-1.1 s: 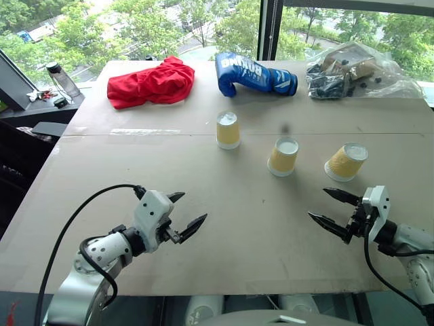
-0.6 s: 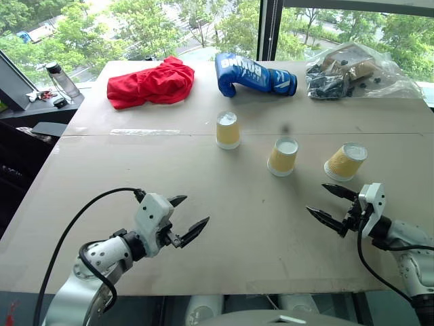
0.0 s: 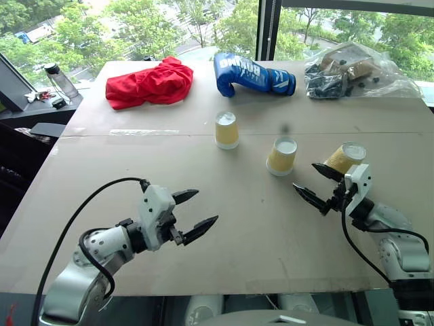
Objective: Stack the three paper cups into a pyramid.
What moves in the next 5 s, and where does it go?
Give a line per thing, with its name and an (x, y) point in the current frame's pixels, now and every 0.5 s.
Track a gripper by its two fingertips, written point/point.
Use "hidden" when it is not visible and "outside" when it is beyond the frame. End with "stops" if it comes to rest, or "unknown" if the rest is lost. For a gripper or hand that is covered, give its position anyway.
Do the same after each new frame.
yellow paper cup: (282, 157) (282, 157) (273, 156) (243, 164) (248, 163) (245, 164) (244, 164) (243, 164) (243, 164) (244, 164) (247, 164)
yellow paper cup: (346, 162) (344, 162) (342, 160) (340, 160) (343, 161) (341, 160) (330, 158) (299, 156) (274, 161) (275, 165) (277, 165)
left gripper: (199, 191)/(218, 215) (212, 171)/(228, 202) (208, 173)/(225, 203) (200, 173)/(218, 202) (222, 155)/(237, 188) (234, 150)/(249, 186) (228, 151)/(243, 185) (215, 156)/(230, 189) (205, 157)/(221, 188) (201, 145)/(220, 170) (203, 124)/(224, 139)
right gripper: (312, 164)/(292, 183) (292, 139)/(270, 156) (280, 140)/(262, 152) (249, 141)/(232, 164) (340, 111)/(307, 131) (361, 131)/(328, 139) (345, 138)/(319, 143) (306, 136)/(287, 145) (277, 138)/(258, 152) (283, 138)/(263, 159) (304, 137)/(284, 161)

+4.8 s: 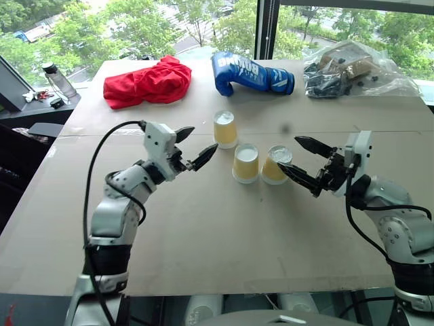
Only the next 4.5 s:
yellow paper cup: (225, 130) (225, 130) (226, 129) (229, 116) (253, 112) (264, 129) (268, 137) stops
left gripper: (195, 127)/(218, 143) (215, 119)/(233, 134) (222, 117)/(239, 131) (222, 107)/(238, 116) (249, 100)/(261, 115) (262, 113)/(272, 133) (266, 121)/(277, 140) (264, 115)/(276, 146) (245, 108)/(254, 140) (195, 179)/(212, 197)
right gripper: (294, 138)/(277, 162) (318, 134)/(295, 160) (326, 137)/(302, 162) (325, 139)/(302, 166) (329, 149)/(311, 177) (329, 151)/(312, 180) (329, 150)/(312, 181) (332, 151)/(315, 180) (329, 156)/(313, 185) (330, 174)/(317, 199)

